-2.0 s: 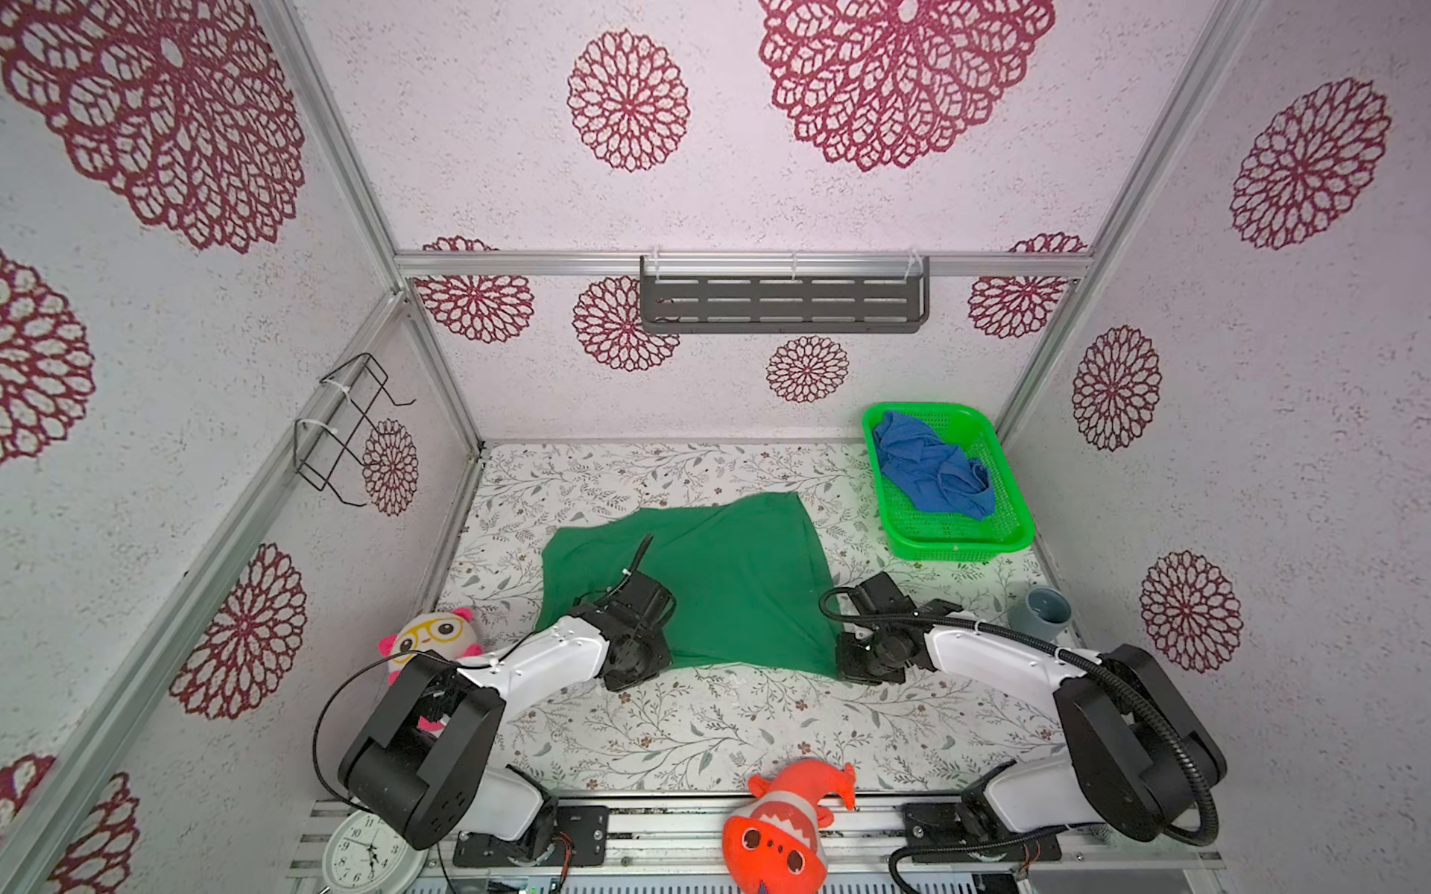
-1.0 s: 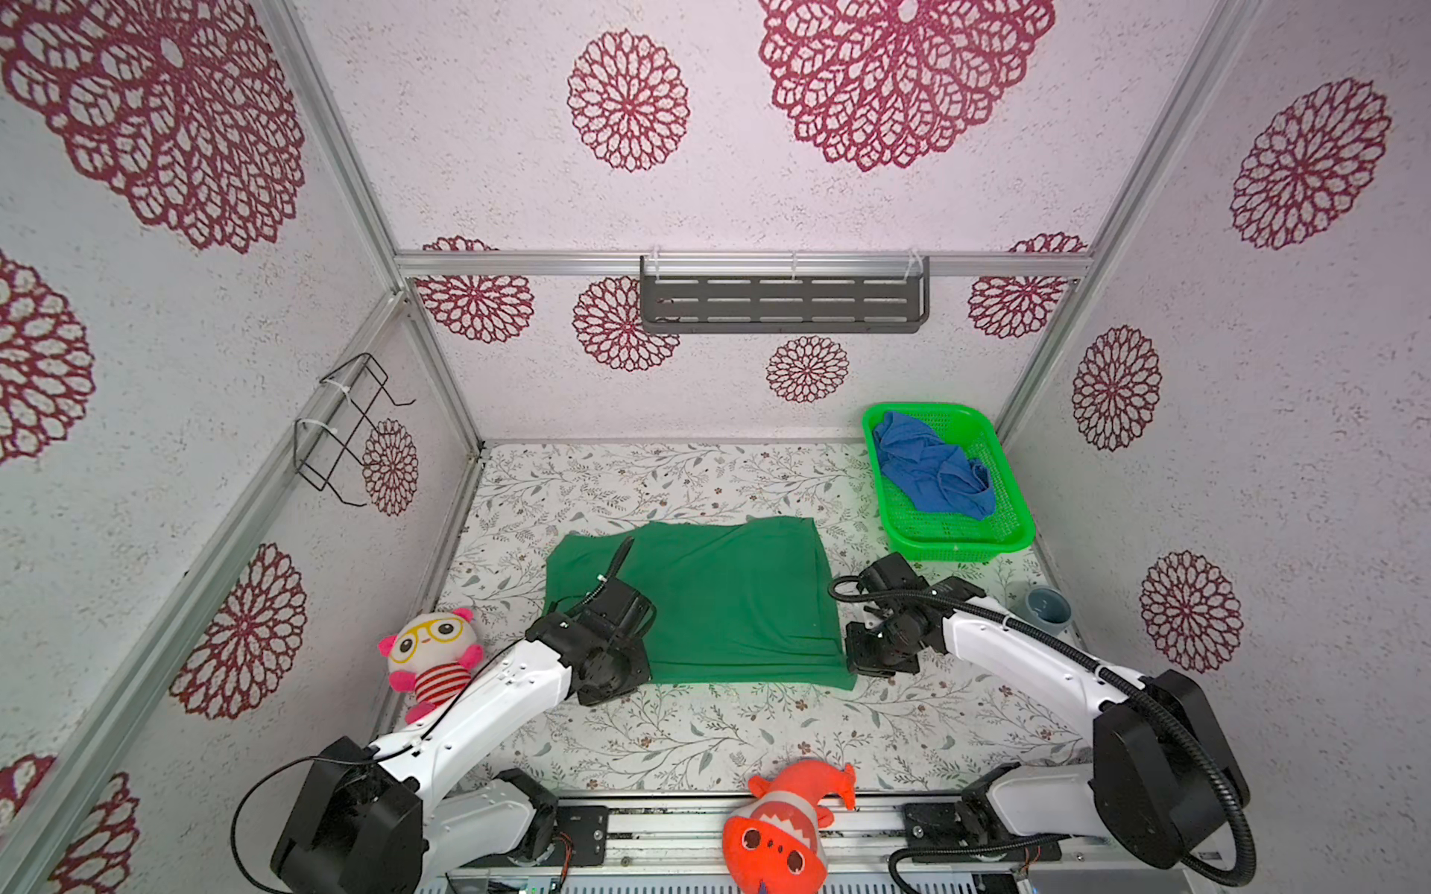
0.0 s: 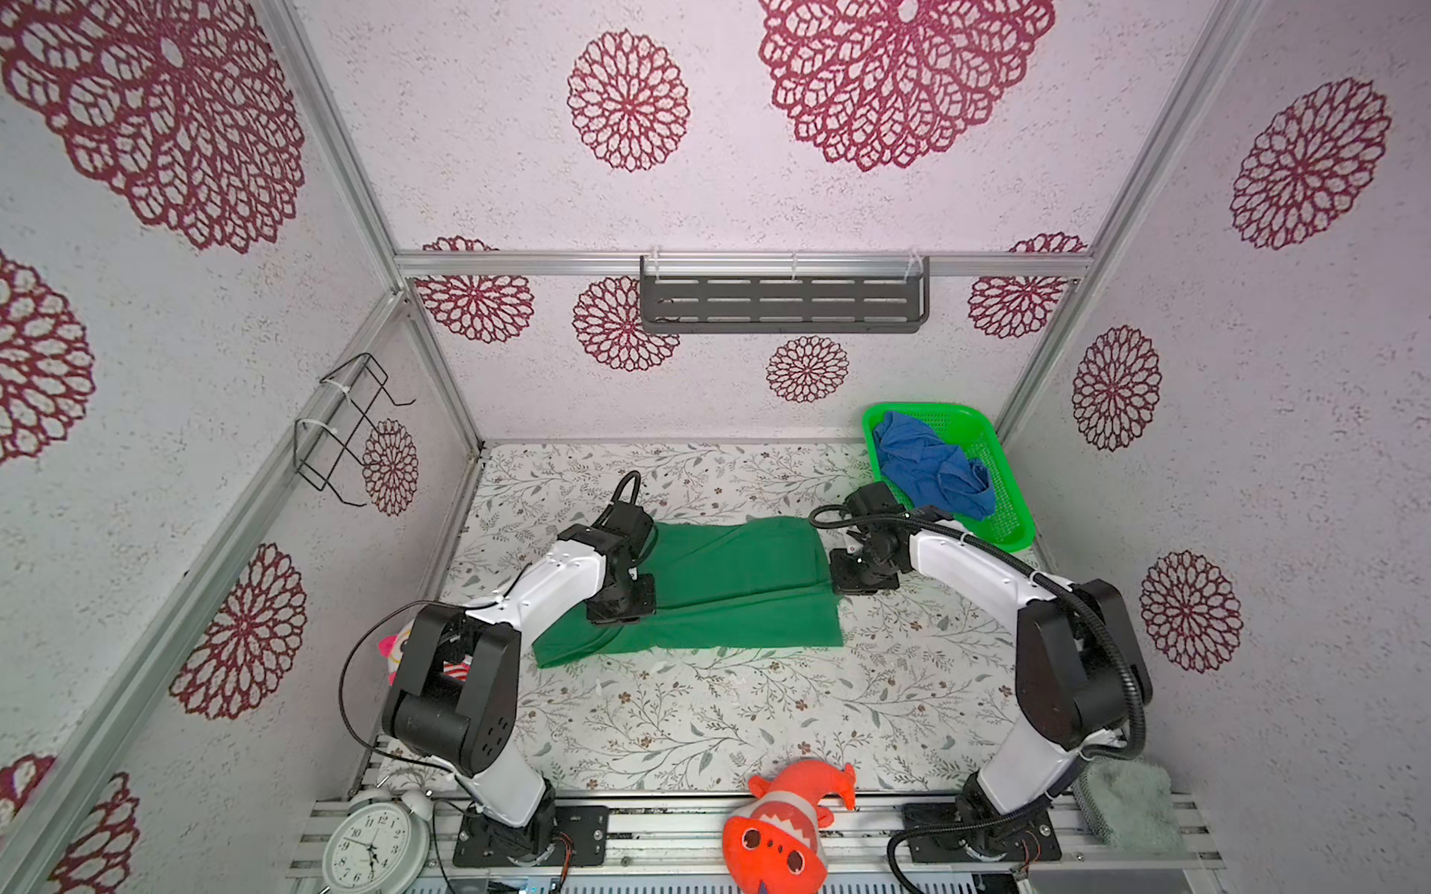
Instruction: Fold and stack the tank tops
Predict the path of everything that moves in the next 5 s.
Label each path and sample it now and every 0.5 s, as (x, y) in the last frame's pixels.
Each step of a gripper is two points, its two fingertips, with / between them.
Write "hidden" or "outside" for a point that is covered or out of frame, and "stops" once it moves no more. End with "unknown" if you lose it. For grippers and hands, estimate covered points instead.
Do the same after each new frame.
green tank top: (695, 590) (693, 588) (694, 587) (696, 583) (700, 584) (712, 600) stops
robot's left gripper: (634, 619)/(634, 619) (598, 596)/(631, 592) (615, 599)/(634, 595) (641, 612)/(658, 609) (639, 600)/(658, 597) (657, 645)/(676, 642) (658, 562)/(678, 562) (673, 515)/(691, 517) (683, 537)/(692, 538) (687, 538)/(687, 538) (677, 531)/(677, 531)
robot's right gripper: (840, 587)/(841, 587) (831, 570)/(857, 569) (820, 593)/(836, 594) (810, 574)/(817, 574) (819, 572)/(826, 573) (840, 616)/(847, 616) (843, 576)/(860, 576) (839, 554)/(855, 553) (849, 544)/(867, 545) (843, 546)/(861, 547) (852, 545)/(853, 545)

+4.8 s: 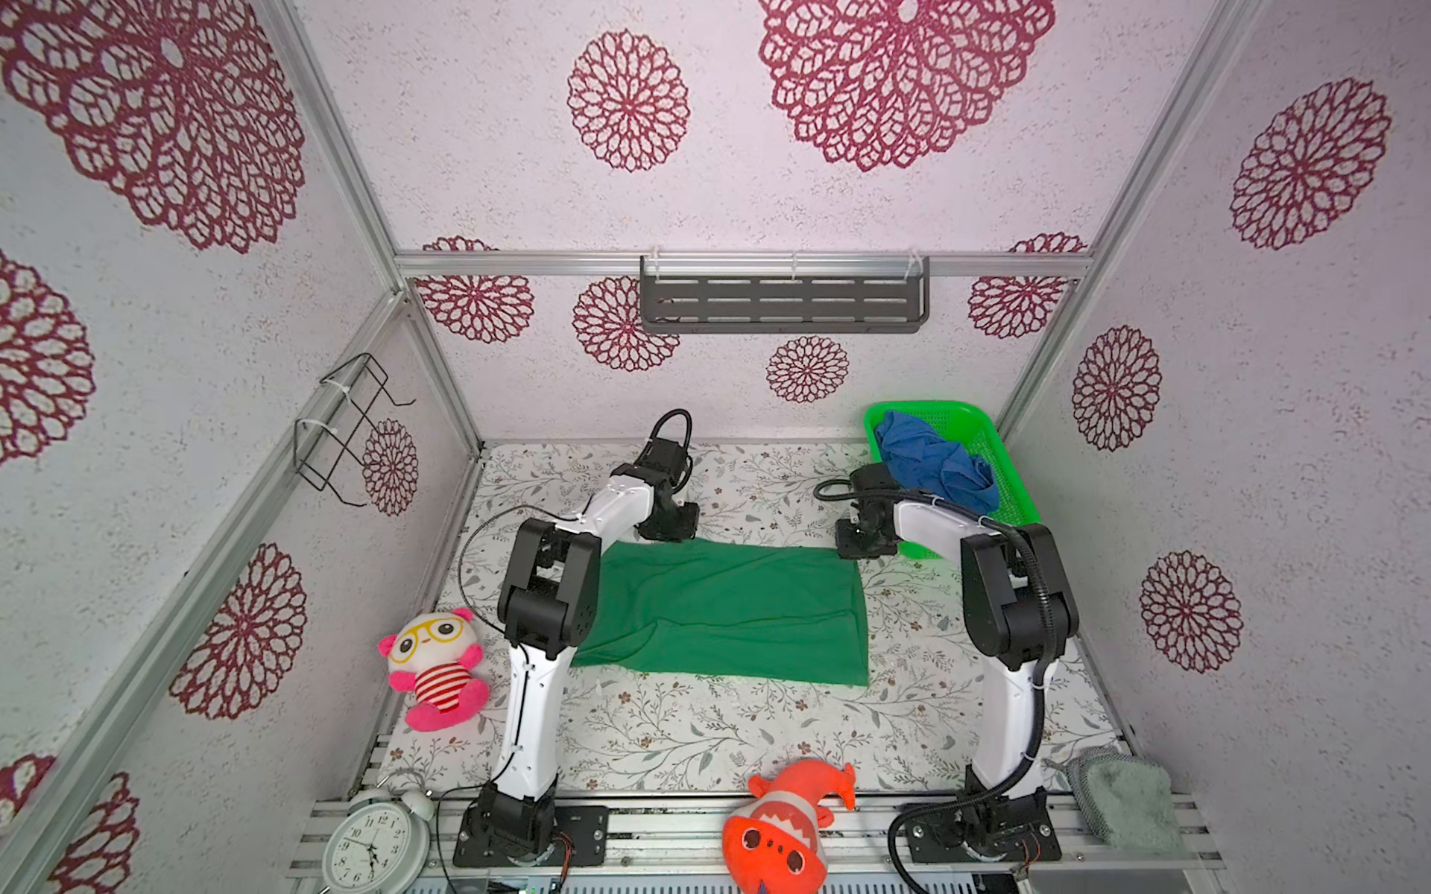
robot's left gripper: (683, 534)/(683, 534) (676, 527)/(676, 527) (667, 519)/(667, 519) (662, 580)/(662, 580) (632, 630)/(651, 626) (607, 591)/(627, 584) (671, 617)/(686, 614) (653, 627)/(675, 622) (640, 624)/(659, 617) (681, 556)/(702, 549) (665, 526)/(692, 524)
robot's right gripper: (849, 549)/(854, 549) (850, 535)/(851, 535) (852, 533)/(852, 532) (859, 576)/(860, 576) (859, 611)/(876, 606) (843, 582)/(859, 582) (835, 637)/(846, 638) (851, 618)/(869, 619) (819, 625)/(830, 625) (834, 638)/(844, 639) (796, 613)/(822, 612)

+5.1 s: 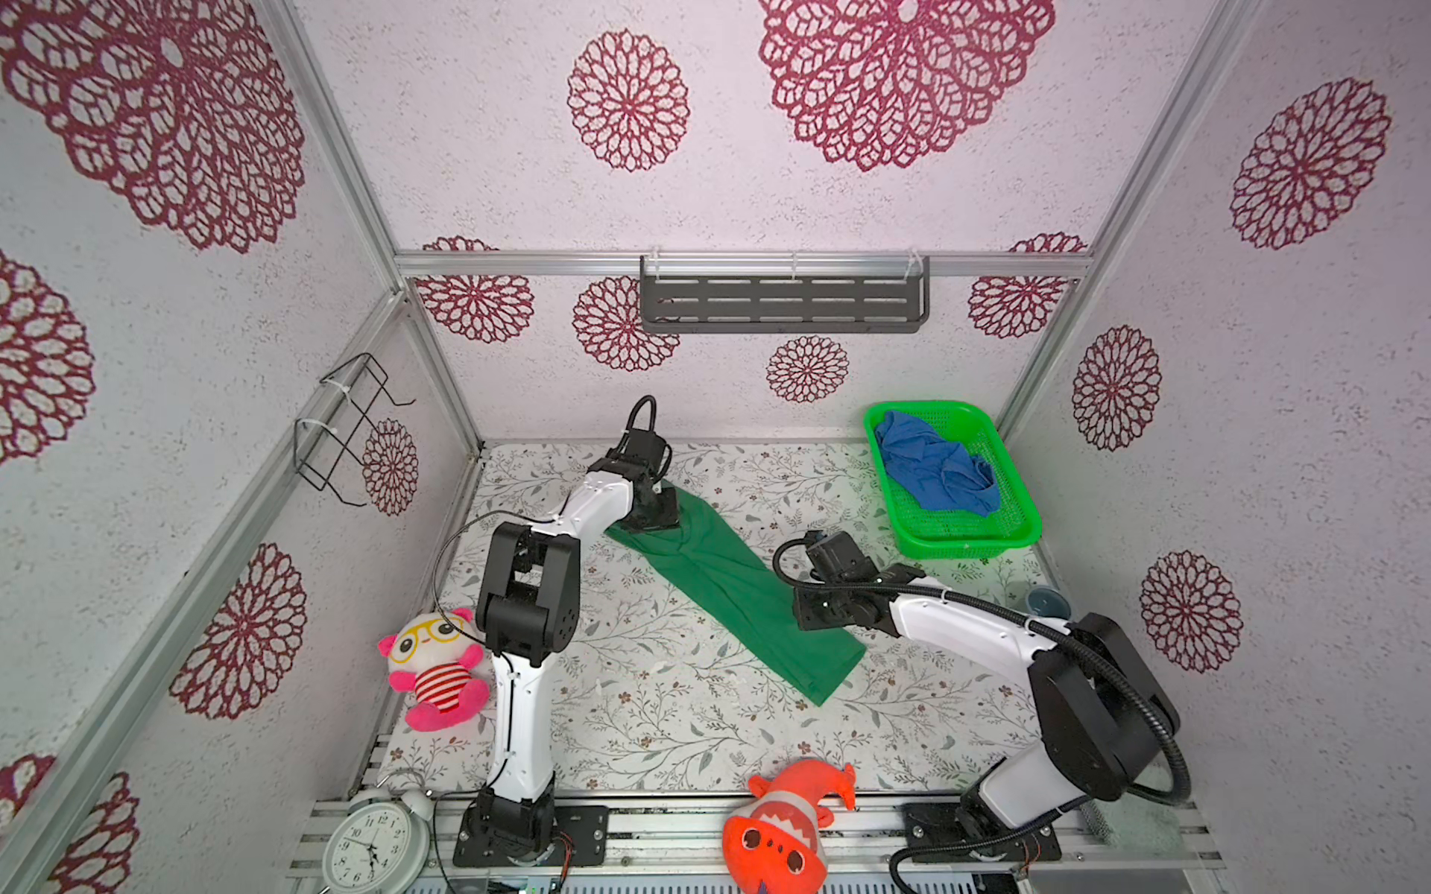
green tank top: (740, 588) (717, 589) stops
robot's left gripper: (655, 524)/(678, 521) (673, 514)/(690, 509) (673, 511)/(699, 506) (647, 523)/(664, 520) (680, 505)/(698, 502) (642, 521)/(674, 517) (668, 649)/(695, 642) (674, 674)/(693, 669) (689, 677)/(689, 677) (715, 655)/(715, 655) (749, 631)/(749, 631)
robot's right gripper: (795, 611)/(807, 610) (783, 644)/(792, 643) (713, 655)/(736, 653) (755, 639)/(776, 639) (773, 661)/(797, 662) (755, 667)/(779, 669) (748, 687)/(770, 686) (739, 682)/(762, 681) (742, 687)/(759, 687) (761, 678)/(767, 679) (790, 678)/(808, 680)

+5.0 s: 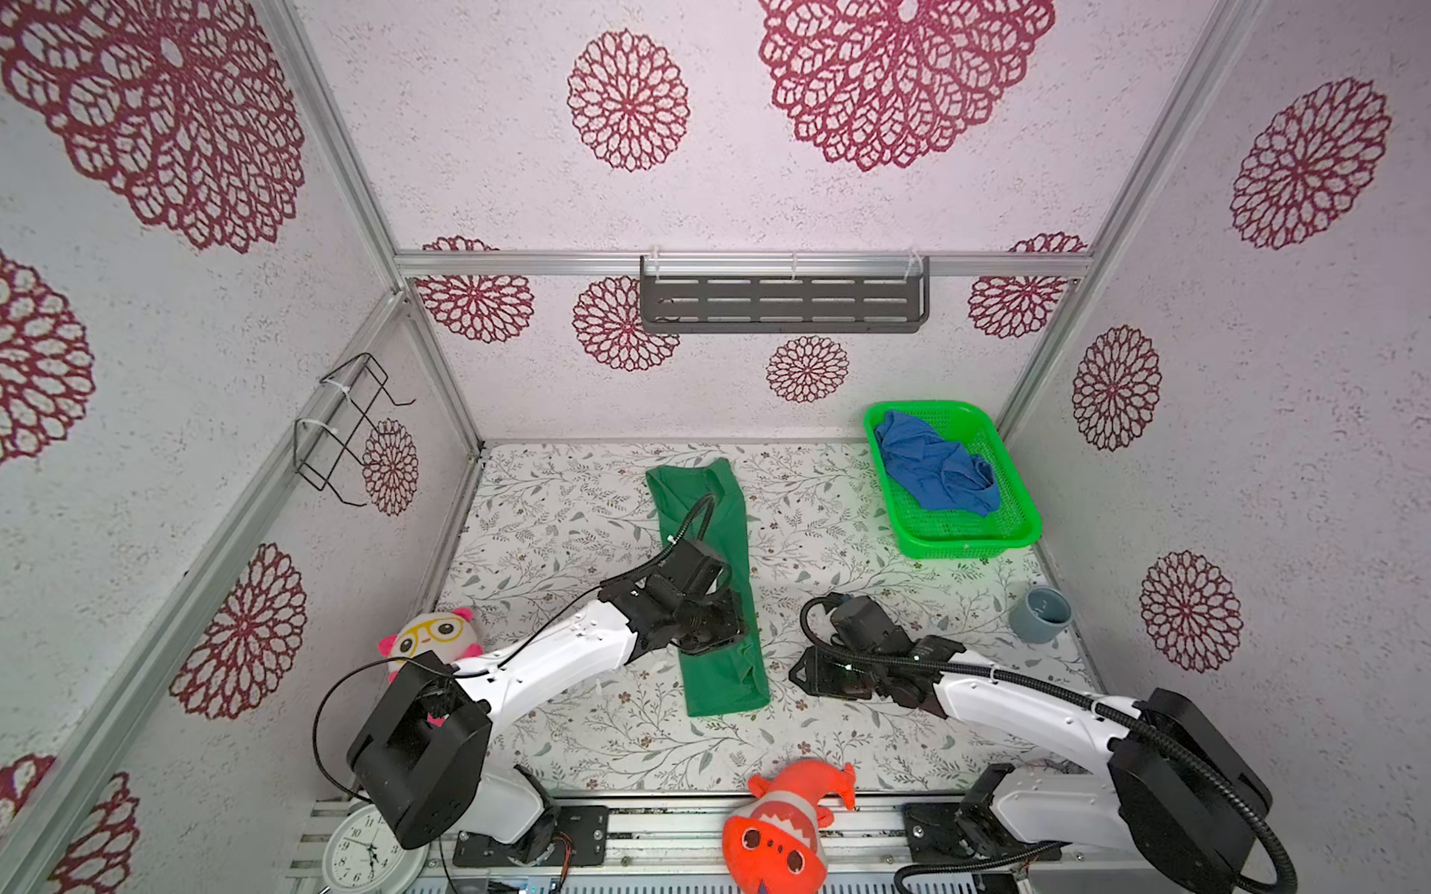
robot's left gripper: (749, 631)/(749, 631) (778, 588)/(778, 588) (754, 642)/(755, 642) (711, 690)/(711, 690) (701, 715)/(716, 709) (685, 716)/(701, 710) (669, 713)/(687, 705) (677, 720)/(688, 714) (680, 717)/(680, 717) (672, 704)/(676, 702) (672, 722)/(688, 711)
robot's right gripper: (790, 678)/(808, 680) (800, 661)/(813, 664) (823, 666)/(838, 671) (785, 663)/(797, 665) (771, 670)/(782, 671) (751, 687)/(757, 687) (761, 680)/(779, 681) (773, 704)/(789, 706) (777, 711)/(778, 711) (771, 688)/(771, 688) (775, 696)/(776, 696)

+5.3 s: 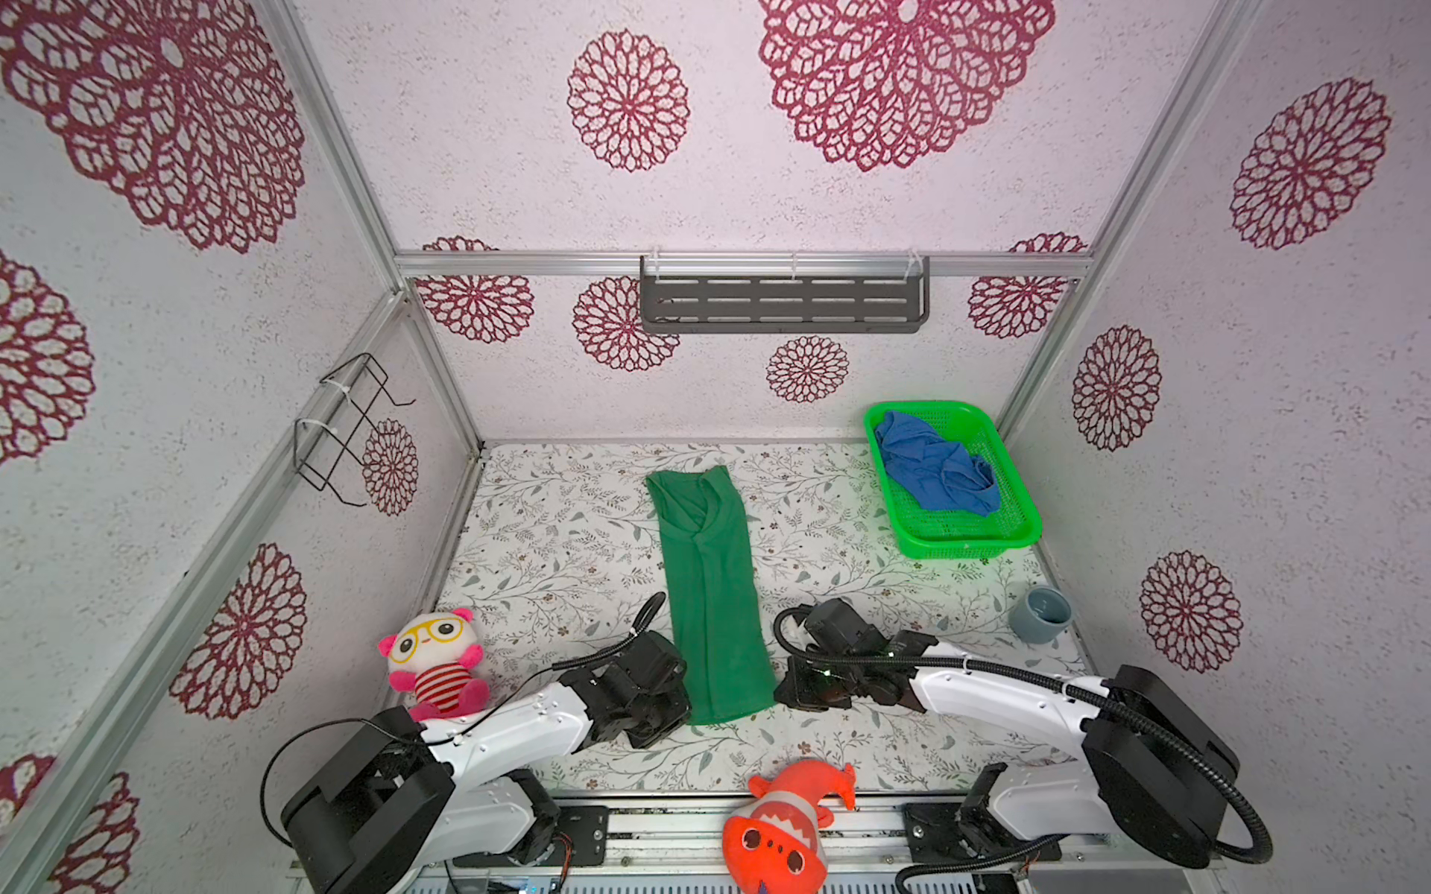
green tank top: (713, 592) (711, 583) (704, 557) (704, 543) stops
robot's left gripper: (687, 716)/(687, 716) (683, 687)/(683, 687) (670, 614)/(670, 614) (667, 553)/(667, 553) (665, 538)/(677, 530) (662, 573)/(673, 566) (689, 584)/(699, 576) (665, 591)/(679, 584) (683, 618)/(696, 611) (656, 612)/(680, 598) (662, 626)/(685, 610)
robot's right gripper: (777, 698)/(777, 698) (768, 673)/(769, 673) (750, 604)/(751, 604) (742, 550)/(742, 550) (730, 528)/(746, 525) (755, 549)/(768, 548) (728, 584)/(738, 585) (742, 582)/(753, 584) (735, 603)/(745, 604) (748, 595)/(766, 598) (746, 599)/(769, 604)

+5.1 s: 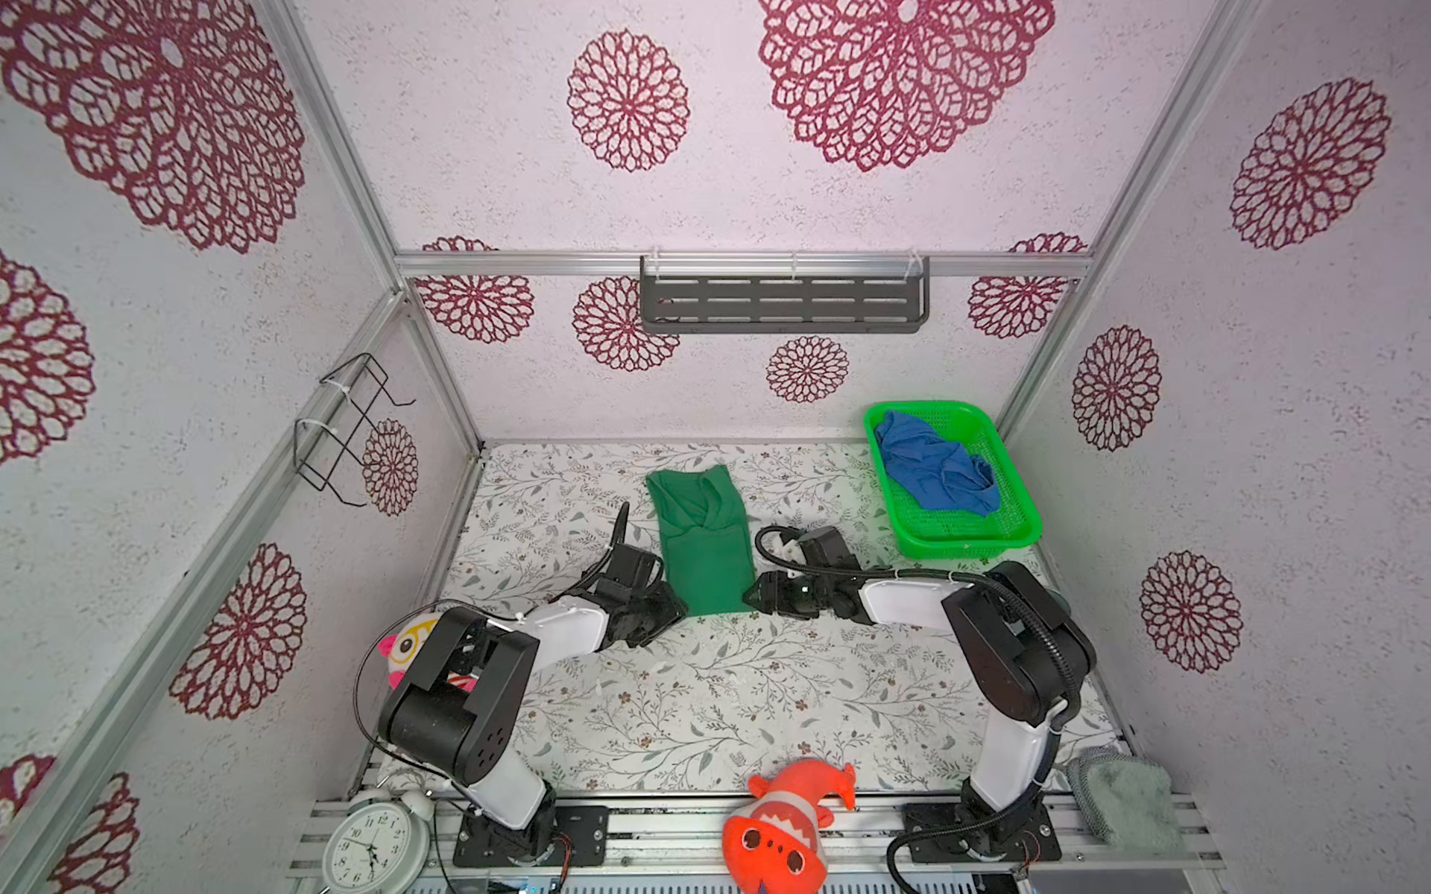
green tank top: (704, 541) (701, 558) (698, 577) (703, 599) (704, 611) (701, 608) (694, 592) (693, 581) (692, 578) (688, 570) (685, 563)
robot's left gripper: (666, 624)/(686, 609) (683, 612)/(683, 612) (685, 669)/(686, 669) (658, 708)/(683, 689) (686, 702)/(694, 694) (672, 691)/(673, 691) (650, 638)/(650, 638) (649, 593)/(650, 592) (649, 561)/(649, 561) (635, 530)/(651, 519) (621, 526)/(642, 515)
robot's right gripper: (744, 599)/(766, 603) (752, 605)/(756, 606) (761, 653)/(762, 653) (768, 678)/(769, 678) (768, 677)/(769, 677) (763, 670)/(763, 670) (745, 626)/(746, 626) (739, 584)/(739, 584) (732, 554)/(733, 553) (722, 528)/(733, 527) (733, 530)/(747, 529)

